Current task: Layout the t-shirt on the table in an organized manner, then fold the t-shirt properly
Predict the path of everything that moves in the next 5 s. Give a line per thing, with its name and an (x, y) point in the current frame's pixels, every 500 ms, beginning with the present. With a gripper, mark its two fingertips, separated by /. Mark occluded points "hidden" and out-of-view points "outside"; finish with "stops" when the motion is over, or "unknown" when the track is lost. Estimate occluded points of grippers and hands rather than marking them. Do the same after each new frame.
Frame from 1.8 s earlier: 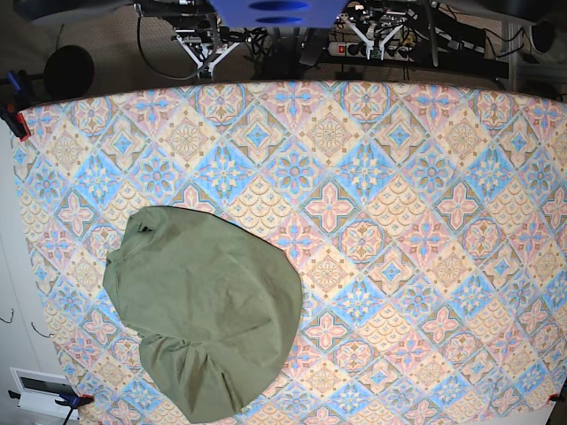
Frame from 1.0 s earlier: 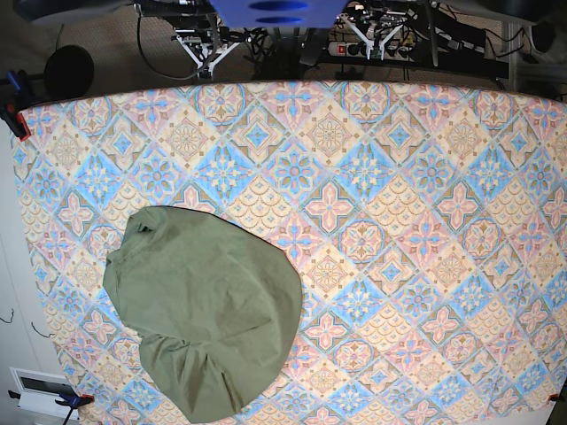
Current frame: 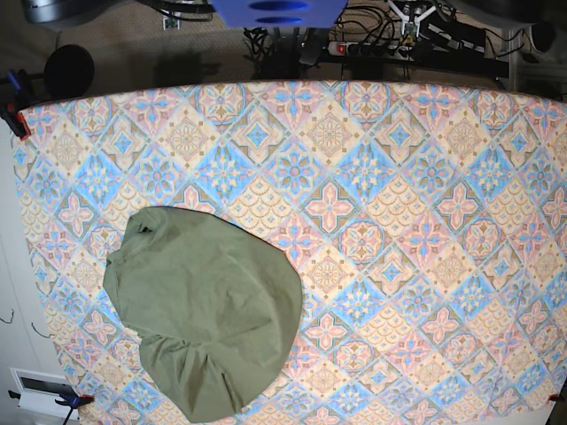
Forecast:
olive green t-shirt: (206, 305) (206, 305) (206, 305) (206, 305) (206, 305) (206, 305) (206, 305) (208, 303) (208, 290) (204, 281) (198, 280)
robot's left gripper: (406, 7)/(406, 7) (417, 10)/(417, 10) (415, 64)/(415, 64) (417, 132)/(416, 131) (388, 203)/(387, 203) (374, 215)/(355, 211) (376, 214)/(353, 209) (377, 214)/(354, 209) (378, 213)/(355, 208) (357, 283)/(337, 283) (288, 282)/(268, 280)
robot's right gripper: outside (126, 10)/(125, 10) (75, 59)/(75, 59) (104, 147)/(104, 147) (129, 227)/(121, 225) (132, 260)/(120, 248) (142, 243)/(133, 235) (145, 230)/(144, 230) (184, 171)/(183, 172) (135, 165)/(134, 165) (122, 174)/(122, 174)

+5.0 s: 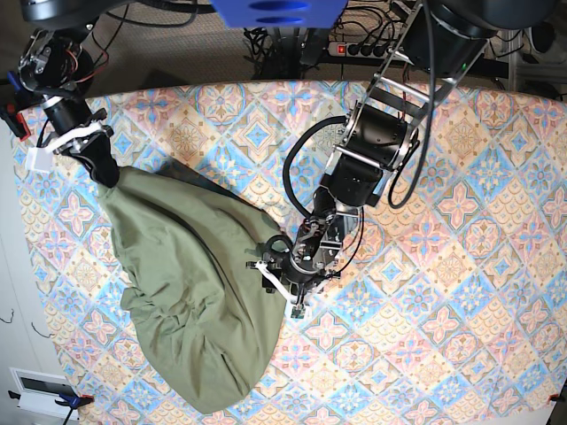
olive green t-shirt: (198, 280) (223, 275) (264, 250) (277, 228) (271, 223) (270, 223) (270, 223) (269, 221) (269, 219) stops
robot's left gripper: (288, 282)/(268, 280) (283, 263)/(282, 263) (361, 222)/(360, 222) (396, 163)/(395, 163) (453, 245)/(434, 244) (418, 256)/(400, 254) (383, 261)/(365, 260) (372, 245)/(372, 245) (415, 248)/(414, 248) (485, 251)/(484, 251) (455, 232)/(436, 233)
robot's right gripper: (122, 174)/(122, 174) (115, 200)/(115, 200) (109, 217)/(109, 217) (104, 231)/(103, 231) (101, 235)/(100, 234) (99, 228)/(99, 228) stops

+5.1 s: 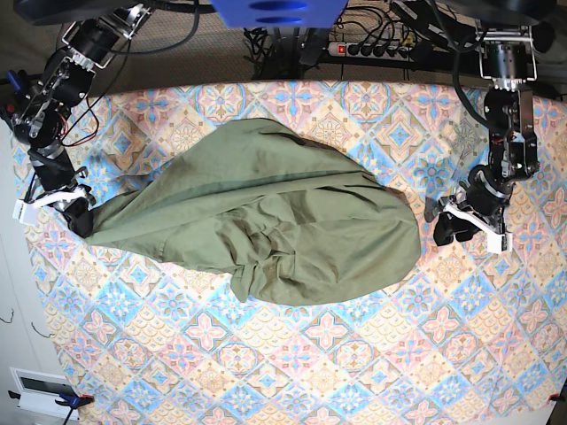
olive green t-shirt: (269, 216) (263, 215) (262, 214) (274, 213) (347, 190) (385, 175) (388, 169) (392, 163) (392, 163) (392, 163) (354, 195)
robot's left gripper: (451, 232)/(433, 234) (397, 236)/(381, 241) (405, 251)/(404, 251) (454, 235)/(453, 234) (557, 209)/(555, 209) (561, 241)/(560, 241) (533, 248)/(531, 248) (518, 232)/(505, 236) (514, 229)/(501, 233) stops
robot's right gripper: (95, 228)/(95, 227) (95, 229)/(95, 228) (90, 227)/(90, 227) (80, 226)/(80, 225) (64, 253)/(64, 252) (106, 318)/(106, 318) (222, 222)/(214, 225) (263, 197)/(251, 206) (282, 174)/(269, 185) (276, 164)/(264, 175) (241, 242)/(241, 243)

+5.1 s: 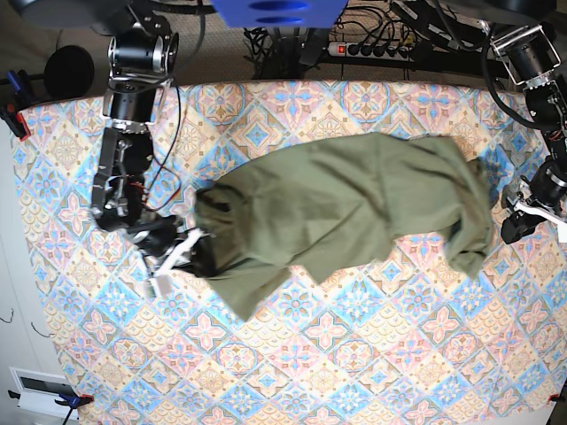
olive green t-shirt: (340, 207) (260, 230) (260, 230) (266, 231) (273, 232) (280, 234) (278, 253) (280, 261) (282, 257) (371, 249) (390, 248)
robot's left gripper: (512, 228)/(499, 232) (506, 219)/(494, 224) (506, 220)/(494, 226) (503, 221)/(491, 226) (490, 221)/(477, 226) (477, 220)/(464, 223) (435, 223)/(420, 223) (371, 242)/(352, 240) (374, 233)/(372, 233) (491, 260)/(490, 261) (496, 255)/(493, 258)
robot's right gripper: (211, 262)/(210, 262) (145, 258)/(130, 256) (164, 227)/(144, 228) (147, 236)/(127, 236) (168, 219)/(161, 220) (207, 271)/(206, 271) (288, 355)/(287, 356) (256, 384)/(250, 387) (204, 341)/(183, 349) (201, 271)/(183, 282) (240, 225)/(223, 240)

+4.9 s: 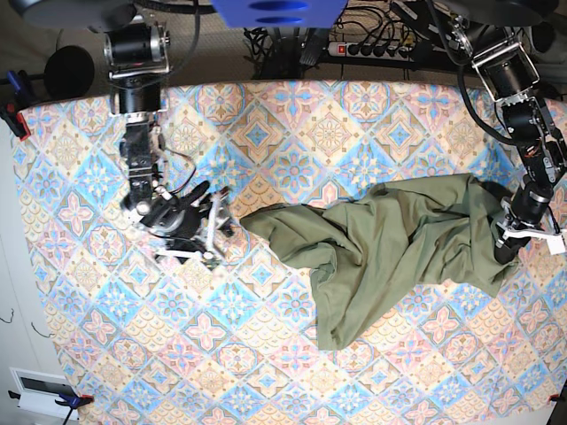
olive green t-shirt: (390, 248) (390, 248) (390, 248) (389, 248) (299, 250) (257, 251) (257, 251) (257, 251) (259, 253) (263, 260) (301, 288)
robot's left gripper: (495, 255)/(494, 257) (496, 254)/(493, 257) (496, 254)/(493, 257) (496, 255)/(493, 258) (495, 270)/(491, 273) (415, 247)/(395, 248) (368, 266)/(347, 264) (362, 252)/(341, 253) (365, 248)/(347, 253) (350, 275)/(349, 275) (460, 355)/(459, 355)
robot's right gripper: (222, 226)/(205, 241) (263, 216)/(246, 230) (268, 207)/(252, 219) (271, 212)/(270, 213) (131, 278)/(130, 279) (114, 266)/(113, 267) (122, 270)/(121, 270) (123, 270)/(122, 270) (124, 270)/(123, 270) (123, 269)/(122, 269) (120, 276)/(119, 276)

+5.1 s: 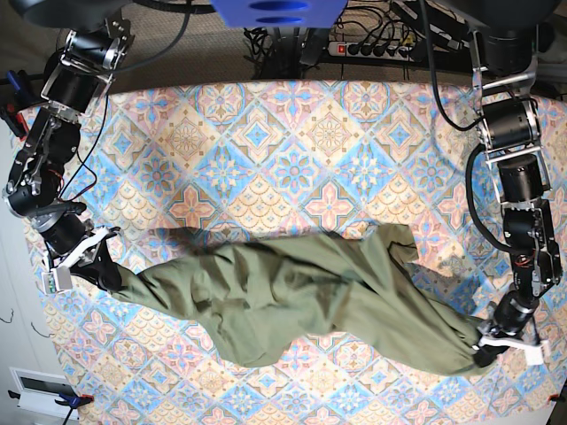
olive green t-shirt: (312, 296) (317, 306) (304, 289) (295, 275) (297, 275) (305, 274) (313, 273) stops
robot's left gripper: (476, 355)/(475, 356) (515, 357)/(514, 358) (478, 319)/(461, 328) (446, 245)/(427, 248) (398, 234)/(381, 240) (371, 260)/(370, 260) (490, 301)/(489, 301) (465, 282)/(447, 292) (468, 242)/(445, 249) (446, 246)/(426, 256) (449, 269)/(449, 269)
robot's right gripper: (120, 277)/(119, 278) (89, 271)/(87, 271) (110, 268)/(109, 268) (121, 266)/(120, 267) (123, 266)/(122, 266) (122, 265)/(121, 266) (131, 274)/(130, 274) (146, 268)/(145, 269) (146, 267)/(145, 268) (146, 268)/(144, 268) (137, 268)/(135, 269)

